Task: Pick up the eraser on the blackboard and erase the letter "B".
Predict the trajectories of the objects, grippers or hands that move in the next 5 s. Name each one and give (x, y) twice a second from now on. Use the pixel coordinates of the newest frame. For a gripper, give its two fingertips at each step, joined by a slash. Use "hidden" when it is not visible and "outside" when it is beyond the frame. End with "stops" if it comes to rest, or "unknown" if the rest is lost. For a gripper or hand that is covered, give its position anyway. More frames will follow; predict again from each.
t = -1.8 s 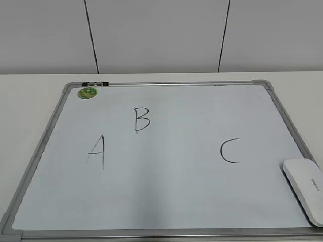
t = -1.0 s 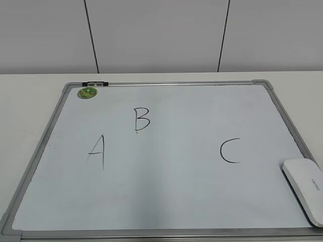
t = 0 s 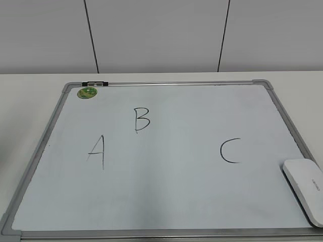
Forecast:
left gripper: outside (1, 136)/(19, 137) (13, 140)/(37, 141) (20, 142)/(39, 142) (27, 143)/(41, 143) (30, 145)/(43, 145) (34, 146)/(43, 146) stops

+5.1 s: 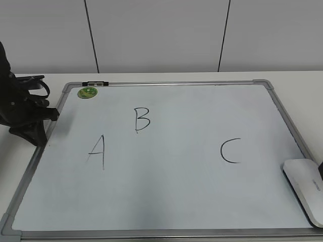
white board eraser: (308, 192) (308, 192) (308, 192) (308, 192) (304, 150) (289, 116) (227, 114) (165, 111) (157, 117) (156, 114) (155, 112)
right gripper: (322, 180)/(322, 179) (314, 186)/(322, 185) (305, 193)/(322, 191) (297, 199)/(322, 196) (290, 157)/(321, 153) (273, 121)/(307, 115) (213, 118)/(243, 109) (153, 116)/(179, 104) (146, 121)/(171, 110) (144, 119)/(169, 108) (143, 117)/(168, 106)

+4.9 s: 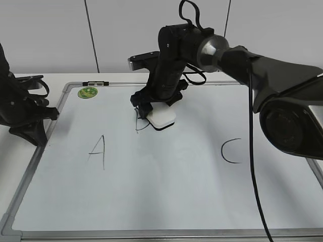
white board eraser: (155, 112) (155, 112) (151, 116) (132, 126) (143, 120) (155, 113) (177, 92) (189, 81) (244, 92) (293, 131) (299, 125)
right gripper: (143, 117)/(168, 106) (143, 117)/(168, 106) (138, 122)/(164, 109) (118, 134)/(143, 119) (130, 127)/(155, 113) (144, 120)/(168, 106) (164, 100)/(189, 86) (176, 90)/(202, 74) (228, 102)/(260, 86) (277, 137)/(310, 129) (282, 128)/(316, 125)

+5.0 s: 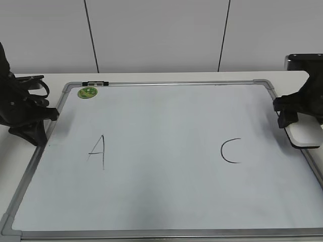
white board eraser: (299, 125) (287, 130) stops
left gripper: (37, 146)/(42, 146) (37, 146)/(42, 146) (37, 146)/(42, 146) (33, 142)/(49, 142) (18, 104)/(39, 104) outside outside outside outside outside outside
right gripper: (282, 128)/(316, 125) (271, 133)/(303, 131) (267, 131)/(306, 130) (277, 114)/(313, 112) (301, 88)/(321, 86) outside outside outside outside outside outside

